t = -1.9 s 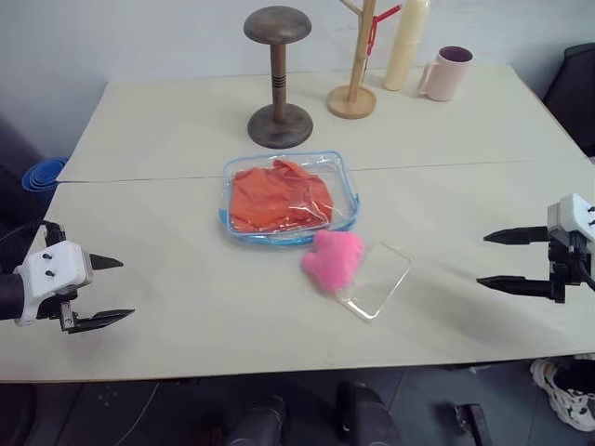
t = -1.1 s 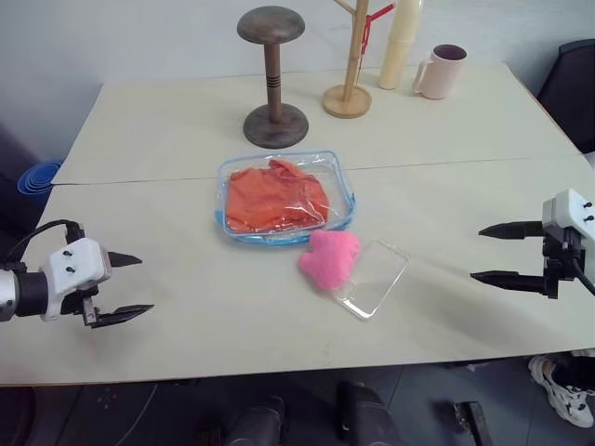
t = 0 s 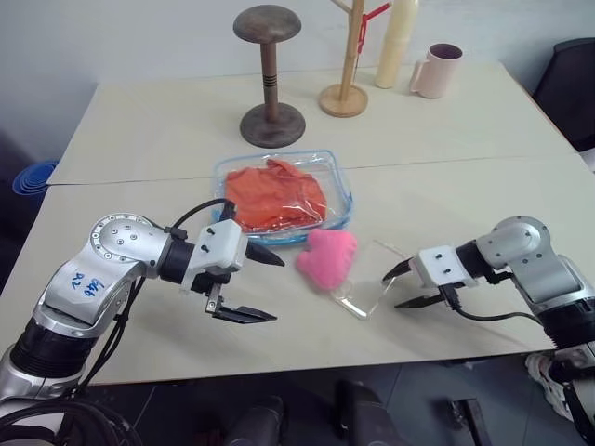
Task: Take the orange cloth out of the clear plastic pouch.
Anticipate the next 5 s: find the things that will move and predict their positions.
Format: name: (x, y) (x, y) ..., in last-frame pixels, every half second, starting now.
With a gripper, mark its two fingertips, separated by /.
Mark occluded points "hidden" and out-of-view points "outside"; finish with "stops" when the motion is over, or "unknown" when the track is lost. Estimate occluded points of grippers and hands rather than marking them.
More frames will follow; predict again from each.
orange cloth: (273, 198) (275, 198) (276, 198) (272, 198) (270, 198) (283, 196) (279, 197) (282, 204) (305, 241) stops
clear plastic pouch with blue trim: (284, 198) (285, 198) (286, 198) (282, 198) (279, 198) (292, 197) (288, 196) (291, 201) (318, 242) (323, 246) (320, 247)
pink plush keychain: (328, 258) (331, 256) (336, 254) (334, 254) (330, 255) (342, 256) (339, 255) (344, 263) (378, 312) (384, 319) (375, 326)
transparent phone case: (370, 280) (377, 283) (472, 292) (514, 267) (517, 263) (534, 268) (529, 267) (525, 266) (527, 267) (534, 269) (532, 269)
left gripper: (285, 265)/(278, 319) (291, 261)/(284, 315) (305, 249)/(300, 303) (323, 235)/(317, 290) (280, 205)/(286, 255) (237, 220)/(242, 250) (248, 227)/(250, 243) (261, 242)/(262, 247) (277, 282)/(278, 286) (276, 273)/(279, 296) (259, 258)/(261, 294)
right gripper: (381, 281)/(393, 307) (389, 295)/(392, 302) (474, 303)/(474, 306) (512, 268)/(499, 278) (462, 225)/(446, 259) (358, 203)/(349, 247) (367, 209)/(357, 253) (379, 220)/(371, 265) (410, 269)/(411, 319) (416, 291)/(412, 336) (398, 308)/(394, 330)

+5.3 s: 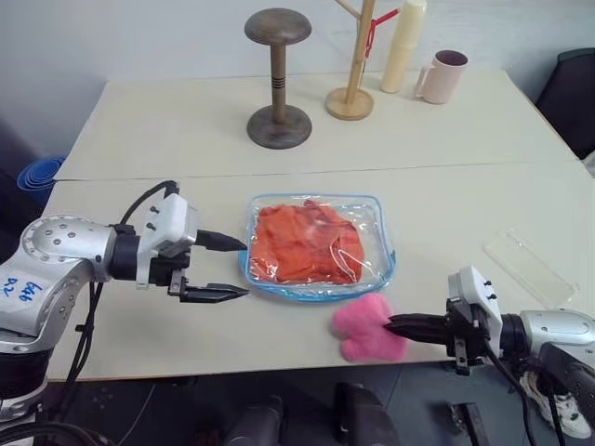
pink plush keychain: (370, 330) (352, 319) (344, 316) (351, 317) (341, 316) (298, 304) (202, 276) (200, 282) (195, 288) (193, 291) (202, 292)
transparent phone case: (531, 269) (528, 267) (526, 266) stops
left gripper: (248, 248)/(250, 292) (295, 257)/(293, 300) (343, 263)/(337, 305) (346, 284)/(344, 306) (331, 295)/(332, 302) (282, 292)/(283, 296) (185, 273)/(185, 275) (186, 278)/(186, 280) (230, 257)/(227, 287) (267, 253)/(264, 290) (291, 264)/(289, 282)
right gripper: (388, 319)/(383, 326) (369, 291)/(364, 308) (359, 262)/(353, 291) (379, 254)/(377, 282) (382, 265)/(384, 284) (384, 278)/(386, 282) (395, 275)/(397, 280) (392, 266)/(396, 282) (388, 251)/(382, 287) (380, 250)/(368, 297) (369, 269)/(359, 307)

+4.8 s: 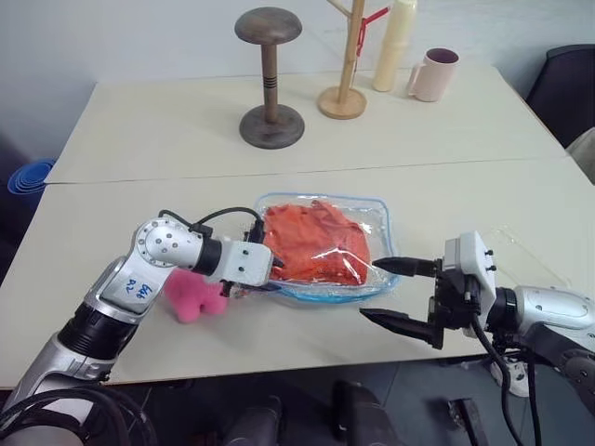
orange cloth: (313, 244) (321, 240) (324, 236) (324, 233) (320, 228) (320, 227) (320, 227) (316, 222) (319, 221) (341, 239) (383, 325)
clear plastic pouch with blue trim: (324, 247) (332, 244) (335, 239) (335, 234) (330, 228) (330, 227) (331, 227) (328, 224) (329, 224) (335, 227) (335, 224)
pink plush keychain: (195, 292) (212, 292) (222, 293) (231, 293) (238, 292) (235, 292) (235, 291) (239, 288) (241, 289) (257, 287) (259, 284)
transparent phone case: (523, 264) (523, 264) (520, 264) (520, 264) (520, 264) (517, 262) (518, 262) (513, 260) (511, 259) (517, 262) (517, 262)
left gripper: (284, 265)/(282, 288) (300, 263)/(299, 273) (309, 259)/(309, 262) (312, 255)/(312, 258) (312, 252)/(312, 256) (315, 250)/(315, 254) (317, 248)/(317, 251) (320, 241)/(320, 244) (322, 241)/(322, 244) (322, 235)/(322, 239) (292, 236)/(292, 239)
right gripper: (371, 263)/(359, 309) (365, 279)/(359, 303) (350, 289)/(350, 292) (344, 273)/(341, 280) (347, 252)/(335, 268) (353, 245)/(337, 260) (352, 240)/(336, 263) (329, 223)/(327, 257) (333, 241)/(333, 245) (340, 256)/(341, 259) (407, 338)/(407, 341)

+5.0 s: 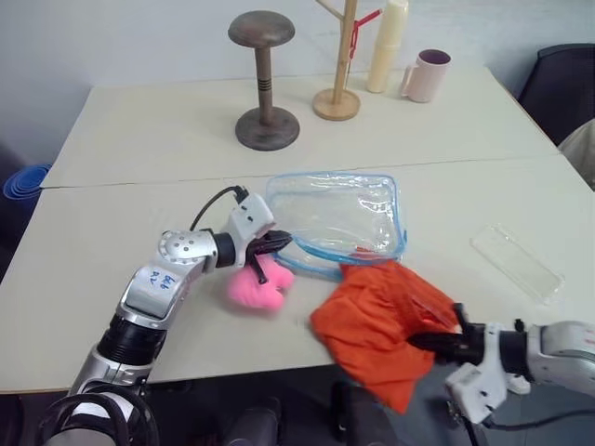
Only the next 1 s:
orange cloth: (383, 325) (463, 233) (444, 229)
clear plastic pouch with blue trim: (335, 224) (313, 245) (318, 239)
pink plush keychain: (259, 284) (257, 324) (260, 321)
left gripper: (292, 236)/(292, 239) (283, 282)/(283, 287) (270, 237)/(281, 269)
right gripper: (407, 338)/(407, 341) (479, 249)/(480, 252) (480, 242)/(461, 281)

